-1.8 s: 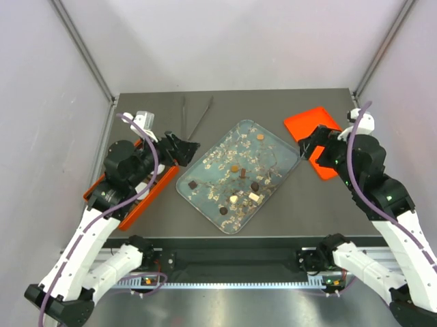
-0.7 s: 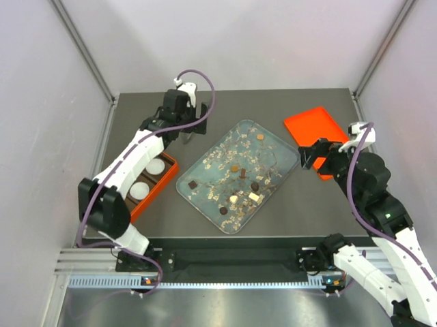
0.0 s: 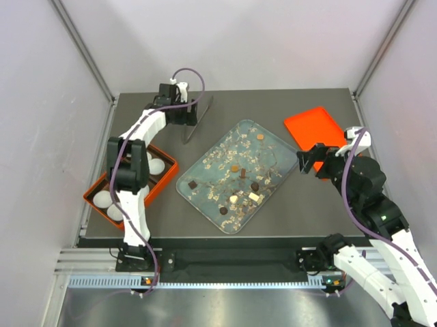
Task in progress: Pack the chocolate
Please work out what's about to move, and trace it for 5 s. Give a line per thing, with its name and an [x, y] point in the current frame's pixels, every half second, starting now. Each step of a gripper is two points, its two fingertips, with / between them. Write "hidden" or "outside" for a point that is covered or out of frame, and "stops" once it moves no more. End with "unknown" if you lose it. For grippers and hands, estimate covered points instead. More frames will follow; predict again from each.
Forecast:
metal tongs: [194, 120] [194, 120] [199, 123] [197, 123] [197, 123] [196, 122] [194, 122] [192, 120] [191, 117] [190, 116] [210, 129]
robot's left gripper: [178, 121]/[196, 122] [183, 123]/[198, 125] [188, 128]/[201, 131] [184, 125]/[202, 130] [186, 125]/[202, 130] [185, 126]/[201, 129] [184, 127]/[200, 129] [183, 129]/[195, 131] [181, 123]/[193, 126] [182, 123]/[193, 125] [198, 122]/[208, 126]

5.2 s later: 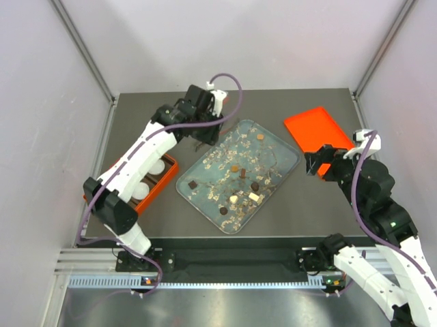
metal tongs: [217, 134] [229, 174] [227, 181] [229, 182] [226, 177] [223, 170] [188, 154] [142, 156] stops
robot's left gripper: [206, 136]/[216, 141] [219, 176]/[227, 181] [219, 181]/[227, 186] [222, 184]/[230, 188] [223, 185]/[229, 188] [224, 174]/[230, 177] [182, 154]/[188, 155] [140, 165]/[146, 163] [135, 170]/[141, 169] stops
robot's right gripper: [307, 152]/[334, 154] [312, 155]/[339, 158] [314, 157]/[342, 160] [315, 157]/[343, 161] [316, 157]/[343, 161] [316, 158]/[344, 161] [314, 161]/[341, 163] stops

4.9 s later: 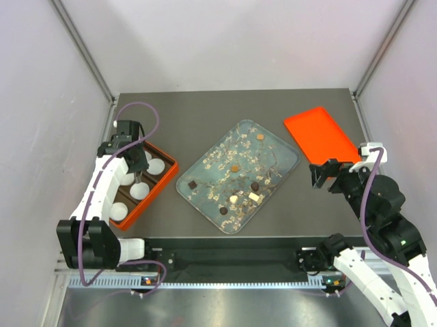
metal tongs: [140, 159] [141, 151] [149, 143] [172, 154] [196, 165] [219, 175] [220, 180] [218, 178] [189, 159] [161, 152] [153, 164]
robot's left gripper: [135, 171]/[142, 169] [135, 171]/[143, 169] [146, 147]/[152, 146] [211, 167]/[217, 168] [216, 173]/[224, 176] [214, 176]/[223, 179] [213, 182]/[222, 185] [214, 183]/[221, 185] [201, 165]/[208, 166] [152, 155]/[160, 154] [148, 170]/[155, 169]

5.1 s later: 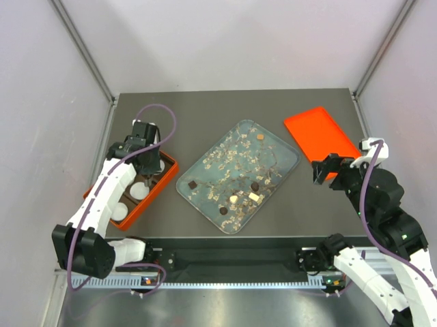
metal tongs: [153, 166] [152, 170] [153, 170] [156, 160] [199, 170] [230, 188] [235, 194] stops
robot's left gripper: [148, 172]/[155, 171] [147, 178]/[154, 177] [146, 178]/[156, 177] [147, 166]/[157, 165] [196, 170]/[204, 173] [225, 192]/[233, 196] [230, 198]/[239, 203] [223, 189]/[233, 194] [224, 191]/[234, 196] [226, 192]/[236, 197] [226, 195]/[236, 199]

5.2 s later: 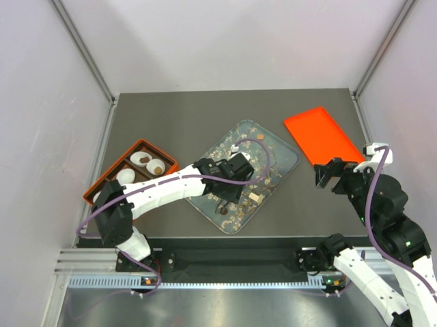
metal tongs: [236, 195] [234, 192] [224, 181] [190, 167] [140, 166] [129, 170] [129, 177] [128, 176] [151, 171] [190, 172] [229, 193]
robot's left gripper: [226, 195]/[235, 199] [225, 194]/[233, 197] [221, 187]/[228, 189] [176, 161]/[184, 161] [130, 173]/[137, 170] [124, 182]/[131, 179] [124, 189]/[132, 185] [123, 189]/[133, 184] [125, 166]/[133, 163] [193, 178]/[201, 180] [222, 195]/[232, 201]
robot's right gripper: [316, 164]/[345, 165] [317, 164]/[345, 165] [317, 164]/[346, 166] [314, 166]/[341, 166] [307, 168]/[333, 165] [306, 169]/[332, 165] [306, 169]/[332, 165] [307, 168]/[333, 165] [308, 167]/[335, 164] [305, 167]/[332, 164] [309, 165]/[336, 166]

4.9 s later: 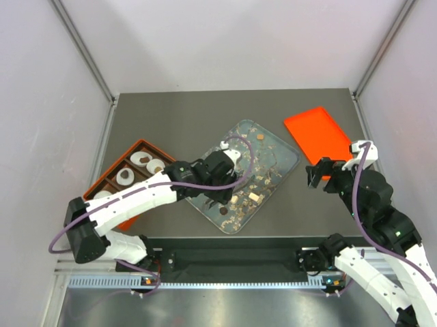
metal tongs: [227, 192] [237, 200] [236, 203] [236, 206] [236, 208] [230, 203] [182, 186] [140, 172] [139, 185] [139, 190] [139, 190]
robot's left gripper: [220, 192]/[229, 198] [226, 198]/[236, 205] [228, 203]/[238, 210] [229, 206]/[238, 213] [227, 208]/[236, 214] [229, 203]/[236, 208] [202, 164]/[210, 165] [134, 180]/[142, 177] [135, 196]/[144, 192] [134, 199]/[142, 196] [134, 199]/[143, 196]
robot's right gripper: [308, 166]/[336, 166] [310, 165]/[338, 167] [312, 166]/[340, 167] [314, 165]/[342, 167] [315, 167]/[343, 168] [316, 167]/[344, 168] [313, 169]/[339, 170] [305, 171]/[331, 169] stops

